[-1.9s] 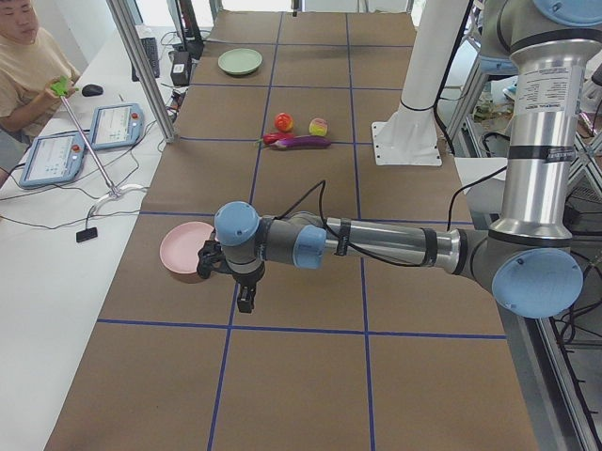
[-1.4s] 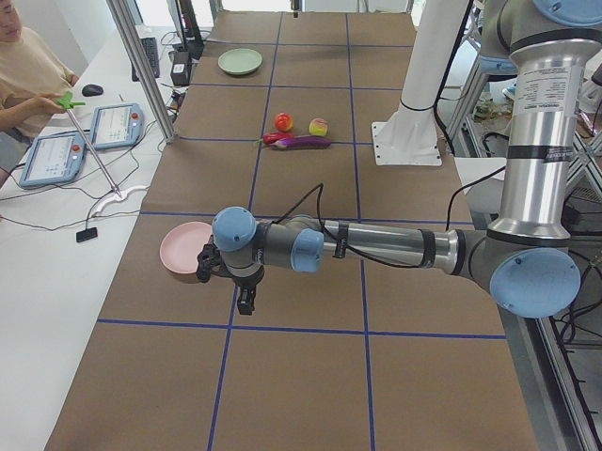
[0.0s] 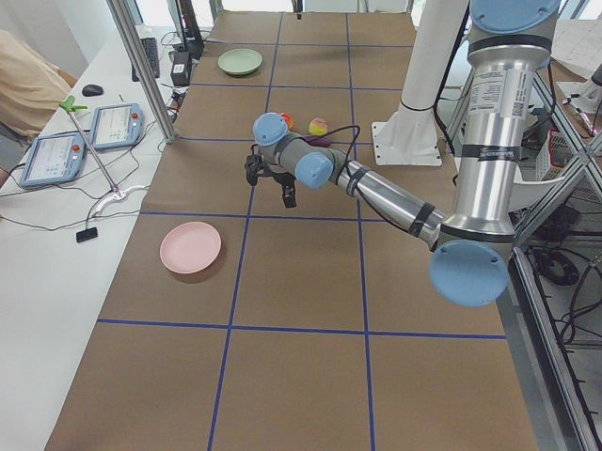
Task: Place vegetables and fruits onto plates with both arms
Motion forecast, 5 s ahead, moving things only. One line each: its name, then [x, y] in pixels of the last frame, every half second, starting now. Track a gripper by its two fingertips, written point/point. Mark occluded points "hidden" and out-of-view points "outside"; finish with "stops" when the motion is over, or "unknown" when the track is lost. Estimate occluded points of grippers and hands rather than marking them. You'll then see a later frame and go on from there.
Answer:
purple eggplant: [301, 142] [301, 142] [301, 142] [301, 142] [301, 142] [301, 142] [276, 160] [246, 183] [217, 206] [201, 216] [189, 219]
robot's left gripper: [292, 207]/[291, 182] [303, 162]/[306, 143] [308, 150]/[310, 134] [306, 148]/[307, 133] [302, 151]/[303, 136] [301, 147]/[301, 137] [285, 144]/[284, 137] [250, 179]/[250, 171] [214, 214]/[215, 205] [202, 219]/[203, 210] [187, 224]/[188, 215]
robot's right gripper: [300, 20]/[296, 14] [301, 21]/[297, 14] [302, 21]/[298, 15] [302, 21]/[298, 15] [302, 21]/[298, 16] [302, 22]/[298, 16] [300, 22]/[296, 17] [294, 35]/[291, 30] [290, 77]/[291, 72] [287, 107]/[291, 100] [281, 117]/[286, 109]

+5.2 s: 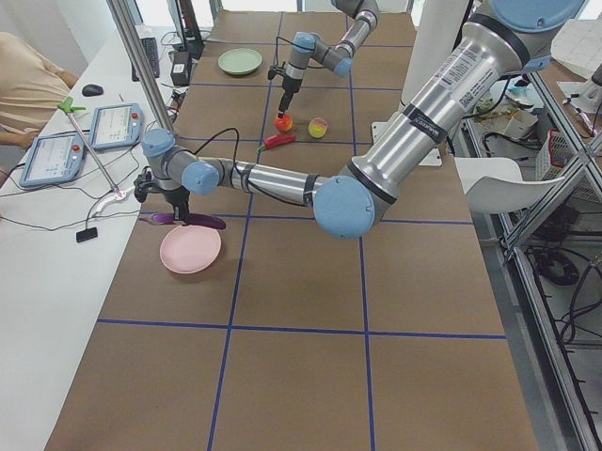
purple eggplant: [185, 220] [185, 220] [187, 229] [189, 239] [191, 246] stops
red chili pepper: [278, 141] [278, 141] [278, 141] [278, 141] [278, 141] [278, 141] [278, 141] [278, 141] [278, 141] [274, 139] [262, 135]
round red fruit: [283, 122] [283, 122] [274, 111] [264, 99] [254, 85] [237, 62] [236, 56] stops
robot's left gripper: [186, 225]/[187, 216] [186, 225]/[187, 216] [187, 231]/[188, 222] [190, 248]/[191, 240] [191, 251]/[193, 241] [186, 223]/[187, 205] [221, 176]/[216, 160] [263, 142]/[254, 129] [280, 140]/[271, 129] [284, 144]/[276, 134] [277, 140]/[274, 136]
robot's right gripper: [280, 118]/[285, 110] [278, 124]/[283, 115] [280, 128]/[285, 119] [274, 121]/[279, 114] [246, 84]/[252, 78] [232, 66]/[238, 58] [229, 53]/[235, 44] [233, 54]/[239, 44] [236, 54]/[242, 43] [234, 52]/[241, 42] [240, 48]/[247, 39]

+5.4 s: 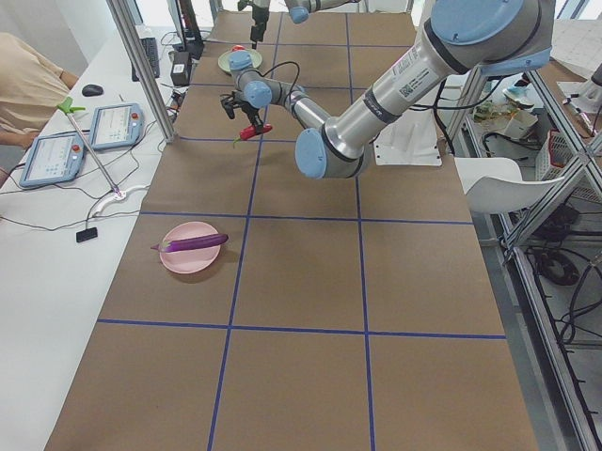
red chili pepper: [254, 132] [224, 158] [203, 196] [187, 227] [188, 232] stops
robot's left gripper: [258, 135]/[255, 130] [223, 164]/[222, 159] [198, 209]/[199, 204] [190, 232]/[191, 227] [186, 241]/[188, 227] [186, 236]/[189, 219] [188, 228]/[190, 211] [199, 213]/[200, 196] [214, 203]/[213, 184] [220, 194]/[219, 176] [243, 191]/[241, 171]
robot's right gripper: [255, 50]/[261, 43] [275, 70]/[282, 64] [292, 81]/[299, 75] [302, 92]/[308, 85] [314, 102]/[319, 95] [322, 110]/[326, 103] [321, 118]/[326, 110] [319, 123]/[324, 115] [316, 128]/[321, 119] stops

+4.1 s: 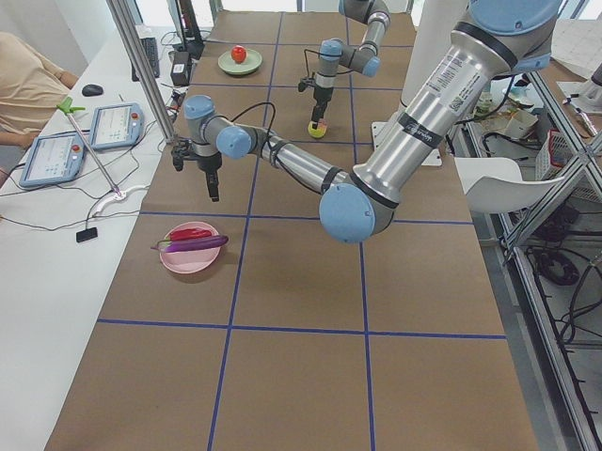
yellow-pink peach: [318, 128] [317, 127] [312, 121] [292, 101] [272, 81] [257, 67] [245, 59] [247, 56] [253, 56] [250, 57] [247, 58]
robot's left gripper: [216, 200]/[215, 181] [225, 192]/[223, 173] [247, 191]/[244, 170] [249, 190]/[247, 169] [263, 203]/[265, 181] [272, 227]/[279, 204] [274, 233]/[282, 209] [273, 230]/[281, 207] [273, 230]/[281, 206] [274, 226]/[283, 202] [275, 238]/[285, 214]
robot's right gripper: [315, 129]/[320, 121] [313, 131]/[319, 122] [312, 131]/[318, 123] [305, 122]/[312, 116] [274, 88]/[281, 82] [248, 64]/[252, 55] [241, 62]/[246, 52] [243, 64]/[247, 54] [239, 56]/[245, 45] [242, 32]/[248, 25] [270, 15]/[273, 7]

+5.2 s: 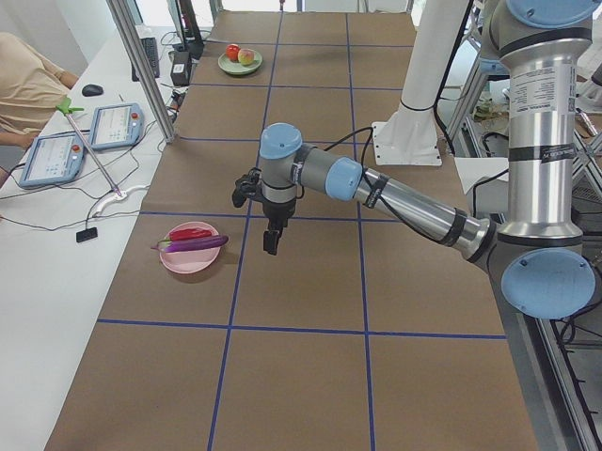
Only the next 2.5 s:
robot's left gripper: [273, 252]/[283, 227] [265, 291]/[274, 259] [264, 282]/[271, 250] [268, 288]/[274, 256] stops
robot's right gripper: [281, 12]/[283, 5] [298, 11]/[298, 4] [298, 12]/[298, 5] stops

